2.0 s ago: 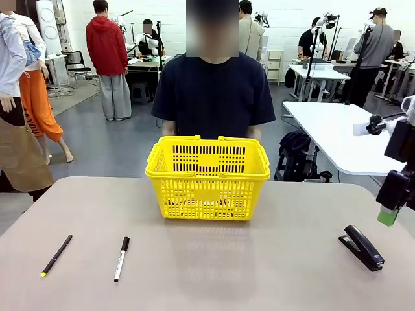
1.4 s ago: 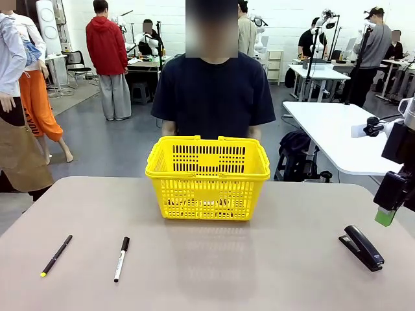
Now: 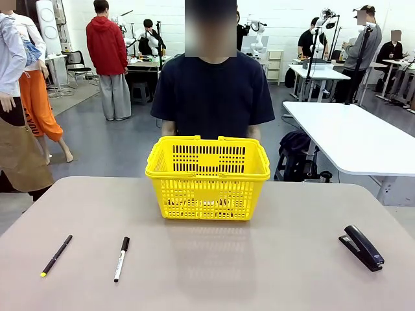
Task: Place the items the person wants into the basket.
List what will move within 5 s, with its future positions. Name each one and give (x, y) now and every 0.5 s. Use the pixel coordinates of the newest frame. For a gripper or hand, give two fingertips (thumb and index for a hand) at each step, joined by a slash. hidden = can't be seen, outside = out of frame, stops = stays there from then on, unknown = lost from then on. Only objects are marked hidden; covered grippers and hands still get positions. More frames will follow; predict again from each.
human hand: outside outside outside (260, 130)/(261, 134) (322, 187)/(337, 198) (316, 185)/(335, 198) (314, 186)/(332, 199) (313, 184)/(330, 197) (318, 185)/(335, 197) stops
robot's right gripper: outside outside outside outside outside outside outside (408, 189)/(385, 195) (388, 219)/(371, 229) (379, 224)/(364, 233) (371, 230)/(357, 240)

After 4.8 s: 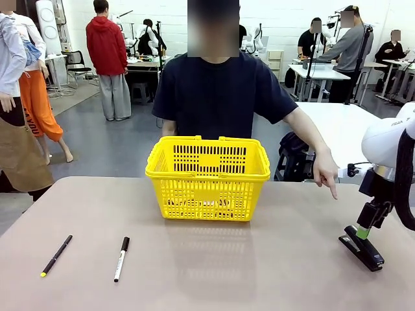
black stapler: (362, 248) (362, 248) (362, 248) (362, 248) (363, 248) (367, 234) (391, 154) (314, 122) (257, 125) (241, 146) (235, 170)
human hand: (320, 186)/(337, 199) (319, 185)/(336, 198) (318, 185)/(335, 197) (318, 184)/(334, 197) (281, 167)/(286, 175) outside outside outside outside outside outside
robot's right gripper: (375, 228)/(360, 237) (370, 234)/(356, 245) (369, 240)/(357, 252) (368, 244)/(358, 254) (365, 248)/(360, 253) (366, 245)/(362, 250) (399, 157)/(397, 158) (314, 119)/(313, 119) (253, 130)/(251, 131) (240, 144)/(239, 147) (237, 169)/(237, 174)

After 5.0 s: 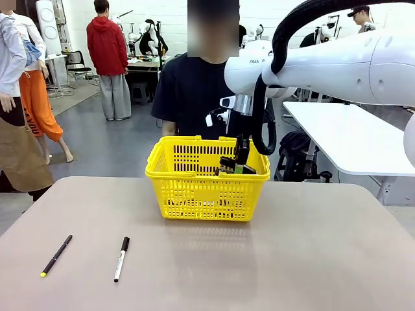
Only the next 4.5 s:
black stapler: (235, 170) (230, 209) stops
robot's right gripper: (237, 169)/(237, 174) (235, 166)/(236, 174) (255, 132)/(255, 142) outside/(414, 97) outside outside outside outside outside outside

